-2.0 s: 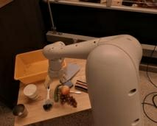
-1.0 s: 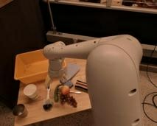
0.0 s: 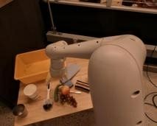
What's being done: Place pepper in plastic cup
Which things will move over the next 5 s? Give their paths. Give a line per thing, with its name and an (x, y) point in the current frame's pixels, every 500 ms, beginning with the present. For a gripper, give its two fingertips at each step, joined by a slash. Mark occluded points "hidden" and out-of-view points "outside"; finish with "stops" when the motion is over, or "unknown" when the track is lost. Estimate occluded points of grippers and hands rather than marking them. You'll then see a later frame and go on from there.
robot's right gripper: (48, 85)/(65, 79) (47, 81)/(64, 76) (44, 82)/(61, 78) (45, 82)/(60, 78) (45, 82)/(60, 78) (45, 82)/(61, 78) (45, 83)/(61, 78) (46, 86)/(62, 82) (48, 81)/(63, 78) (53, 76)/(67, 73) (53, 73)/(67, 70)

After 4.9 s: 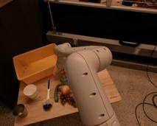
robot's right gripper: (54, 74)/(68, 71) (52, 69)/(66, 65) (50, 75)/(65, 72) (47, 77)/(63, 74) (47, 78)/(63, 74) (44, 79)/(60, 76) (45, 81)/(62, 78) (45, 84)/(62, 81) (45, 86)/(60, 83) (47, 88)/(59, 86) (48, 89)/(60, 87)

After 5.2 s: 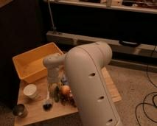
green pepper: (57, 93) (57, 93) (56, 94) (56, 94) (56, 94) (56, 86) (56, 74) (55, 75) (66, 74) (78, 73) (95, 74)
robot's right gripper: (47, 90)/(60, 87) (48, 91)/(60, 89) (48, 91)/(60, 89) (50, 90)/(57, 89) (53, 90)/(55, 89) (54, 82)/(55, 82) (54, 70)/(55, 70) (52, 72)/(54, 72) (58, 70)/(60, 70) (75, 68)/(76, 68) (93, 68)/(95, 68)

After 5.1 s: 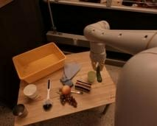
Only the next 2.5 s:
green pepper: (99, 74) (114, 80) (119, 82) (114, 80) (107, 77) (99, 73)
robot's right gripper: (96, 68)/(98, 68) (116, 74)/(118, 74) (119, 75)/(121, 76) (118, 75)/(121, 76) (115, 72)/(117, 73) (100, 66)/(101, 67)

